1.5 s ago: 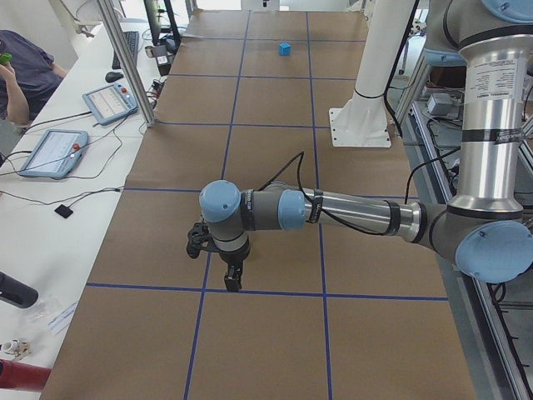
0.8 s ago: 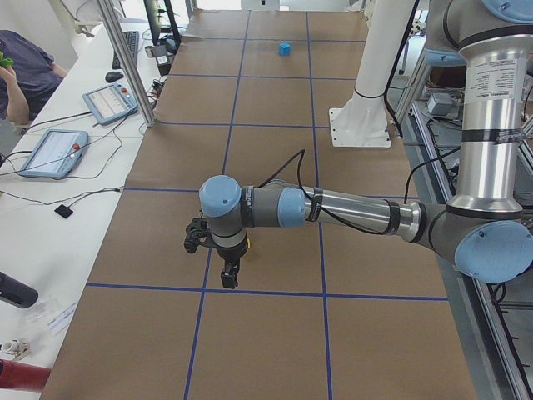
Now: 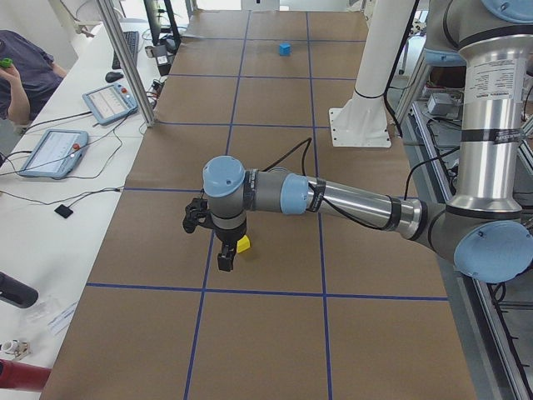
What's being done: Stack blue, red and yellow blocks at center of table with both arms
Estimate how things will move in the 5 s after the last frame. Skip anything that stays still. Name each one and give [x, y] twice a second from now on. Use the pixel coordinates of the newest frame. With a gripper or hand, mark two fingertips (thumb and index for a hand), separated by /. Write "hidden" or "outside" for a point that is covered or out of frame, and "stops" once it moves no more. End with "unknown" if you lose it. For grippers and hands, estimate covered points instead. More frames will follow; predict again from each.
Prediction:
blue block: [285, 49] [285, 49] [285, 49] [285, 49] [285, 49] [285, 49] [283, 50] [267, 55] [250, 60] [241, 72] [243, 95]
green-handled reacher tool: [3, 62] [4, 61] [6, 60] [7, 58] [8, 59] [10, 60] [15, 63] [16, 63] [18, 64] [20, 65] [24, 66]
human hand: [12, 66]/[3, 70] [11, 63]/[4, 65] [10, 60]/[5, 59] [9, 58]/[6, 54] [8, 61]/[5, 56] [9, 62]/[6, 56] [13, 62]/[9, 53] [15, 62]/[10, 54] [17, 63]/[10, 55] [19, 64]/[13, 56] [24, 65]/[17, 56]
robot's left gripper: [229, 267]/[238, 239] [232, 254]/[241, 225] [232, 253]/[241, 224] [232, 253]/[241, 225] [232, 254]/[241, 225] [232, 254]/[241, 225] [232, 252]/[241, 224] [231, 252]/[240, 223] [222, 242]/[232, 215] [223, 245]/[230, 216] [219, 241]/[226, 214]
robot's right gripper: [260, 5]/outside [275, 20]/[272, 14] [286, 34]/[280, 29] [290, 45]/[283, 40] [291, 49]/[284, 43] [290, 51]/[283, 45] [288, 53]/[283, 50] [279, 49]/[275, 46] [249, 51]/[247, 47] [239, 91]/[239, 86] [244, 114]/[245, 108]

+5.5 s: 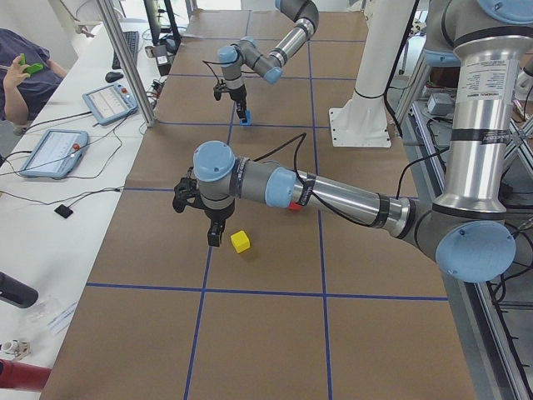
robot's left gripper: [218, 241]/[225, 214] [218, 242]/[226, 214] [217, 240]/[224, 212] [222, 201]/[226, 177] [254, 184]/[256, 164] [273, 193]/[274, 173] [280, 202]/[282, 183] [284, 206]/[286, 188] [287, 208]/[290, 191] [288, 206]/[290, 192] [291, 193]/[292, 182]
robot's right gripper: [246, 123]/[247, 117] [249, 125]/[250, 119] [248, 125]/[248, 114] [234, 105]/[236, 95] [225, 74]/[227, 67] [229, 51]/[229, 44] [234, 43]/[233, 36] [236, 42]/[235, 35] stops

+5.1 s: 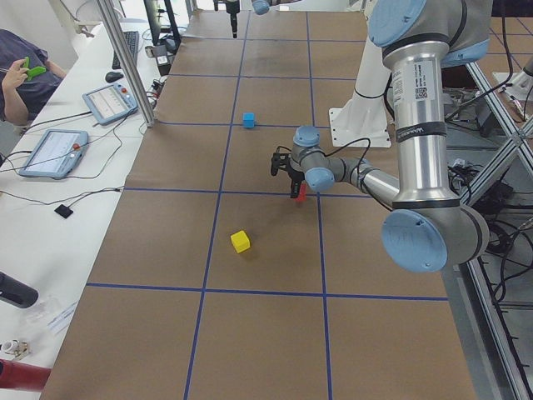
red block: [299, 192] [283, 154] [268, 118] [250, 104] [248, 107] [247, 109] stops
robot's left gripper: [289, 189]/[290, 178] [271, 144]/[272, 134] [257, 116]/[257, 108] [245, 109]/[245, 102] [243, 111]/[244, 104] [242, 114]/[242, 107] [243, 117]/[243, 109] [242, 116]/[243, 109] [242, 116]/[243, 109] [242, 117]/[243, 106] [238, 112]/[239, 99]
robot's right gripper: [236, 39]/[235, 31] [241, 36]/[240, 29] [248, 29]/[248, 22] [251, 19]/[251, 12] stops

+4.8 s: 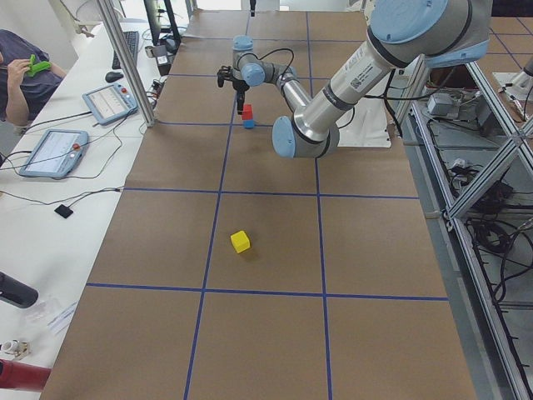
yellow block: [241, 242] [241, 242] [241, 242] [241, 242] [241, 242] [241, 242] [240, 241] [240, 240] [240, 232] [241, 206] [243, 166]
green-handled reacher tool: [37, 67] [37, 67] [36, 67] [35, 67] [31, 67] [27, 67] stops
human hand: [30, 68]/[31, 61] [29, 68]/[31, 61] [29, 67]/[30, 61] [29, 67]/[29, 61] [22, 65]/[23, 60] [15, 64]/[16, 59] stops
robot's left gripper: [240, 115]/[241, 102] [238, 123]/[241, 108] [238, 177]/[244, 160] [243, 224]/[243, 203] [241, 245]/[235, 223] [239, 247]/[233, 226] [241, 252]/[236, 232] [242, 253]/[237, 234] [240, 234]/[238, 222] [229, 167]/[230, 157] [242, 119]/[242, 112]

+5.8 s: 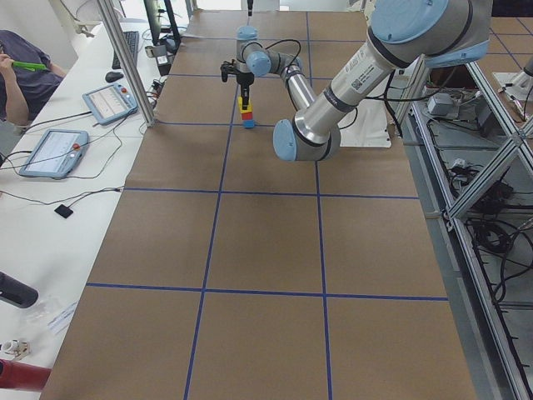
robot's left gripper: [244, 109]/[244, 102] [245, 105]/[244, 98] [245, 108]/[245, 101] [245, 109]/[245, 103] [246, 108]/[245, 101] [246, 108]/[245, 96] [244, 107]/[243, 94] [244, 143]/[246, 127] [218, 203]/[229, 184] [209, 251]/[223, 227] [219, 277]/[230, 250]
robot's right gripper: [251, 17]/[251, 11] [251, 17]/[251, 11] [251, 17]/[251, 11] [251, 17]/[251, 11] [251, 17]/[251, 11] [251, 17]/[251, 11] [251, 17]/[251, 11] [253, 19]/[253, 12] [253, 14]/[254, 7] [256, 12]/[257, 5] [259, 10]/[260, 4]

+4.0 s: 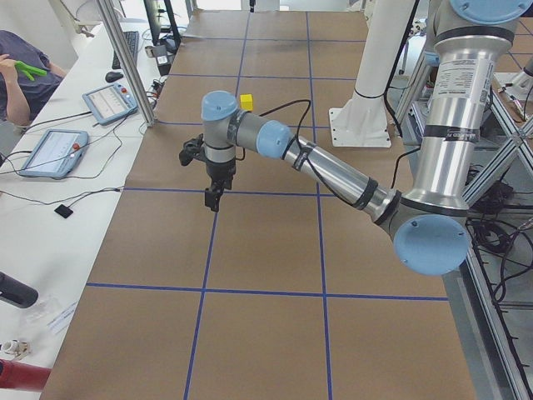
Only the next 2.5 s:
human hand: [15, 64]/[18, 62] [12, 64]/[14, 61] [12, 64]/[13, 61] [16, 65]/[17, 65] [23, 64]/[28, 74] [25, 62]/[33, 70]
robot's left gripper: [216, 207]/[228, 187] [209, 253]/[223, 228] [220, 278]/[231, 251] [226, 288]/[234, 259] stops
robot's right gripper: [253, 14]/[255, 7] [256, 12]/[257, 5] [260, 10]/[261, 4] [263, 10]/[264, 4] stops

